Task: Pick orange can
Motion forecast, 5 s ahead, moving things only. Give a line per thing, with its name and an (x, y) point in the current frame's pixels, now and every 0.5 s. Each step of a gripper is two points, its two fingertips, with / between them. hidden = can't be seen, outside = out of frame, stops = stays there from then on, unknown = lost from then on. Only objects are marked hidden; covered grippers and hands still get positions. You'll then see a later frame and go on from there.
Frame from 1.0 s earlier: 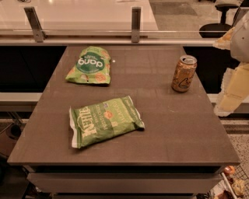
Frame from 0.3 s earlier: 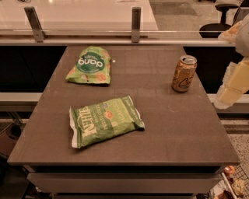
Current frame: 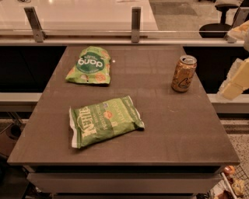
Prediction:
robot gripper: (219, 98)/(228, 34) (214, 93)/(238, 36) (206, 91)/(236, 41) (197, 91)/(228, 47) (187, 91)/(220, 53) (184, 90)/(215, 55) (182, 88)/(210, 56) (178, 86)/(205, 56) (174, 84)/(200, 55) (171, 76)/(187, 60) (170, 73)/(182, 61)

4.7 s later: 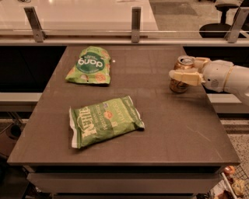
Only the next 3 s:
orange soda can: (182, 75) (181, 74) (180, 74) (181, 65) (181, 57) (182, 47) (184, 35)
robot gripper: (170, 74)/(183, 61) (170, 73)/(181, 61) (170, 72)/(180, 61) (169, 64)/(180, 51) (169, 57)/(179, 42) (169, 48)/(180, 31) (171, 38)/(182, 18)

